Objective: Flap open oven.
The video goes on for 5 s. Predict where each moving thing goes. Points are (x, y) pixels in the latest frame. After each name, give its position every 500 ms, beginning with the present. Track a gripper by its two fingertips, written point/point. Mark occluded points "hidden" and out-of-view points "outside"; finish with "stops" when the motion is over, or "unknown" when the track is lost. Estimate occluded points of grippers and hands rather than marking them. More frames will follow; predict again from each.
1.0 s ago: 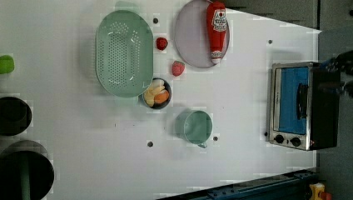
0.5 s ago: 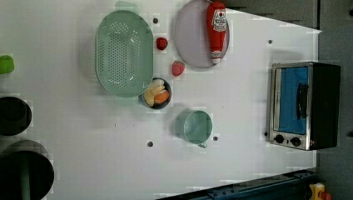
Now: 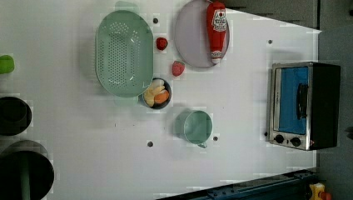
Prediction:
blue oven door with black handle: (292, 101) (292, 101) (292, 101) (292, 101) (292, 101) (292, 101) (291, 101) (282, 100) (269, 99) (263, 99) (263, 99)
robot gripper: outside (328, 126)/(327, 122) (330, 109)/(330, 107) (317, 102)/(317, 101) (303, 104)/(303, 102) (302, 104)/(302, 102) (298, 104)/(298, 102) (279, 103)/(279, 101) (257, 103)/(257, 101) (250, 101)/(250, 98) (256, 93)/(256, 89)

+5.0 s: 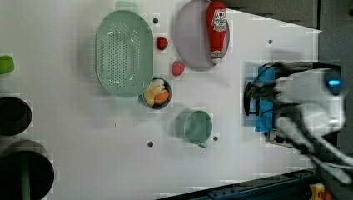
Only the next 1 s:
robot gripper: (251, 95)/(251, 91) (301, 85)/(301, 80) (335, 97)/(333, 92)

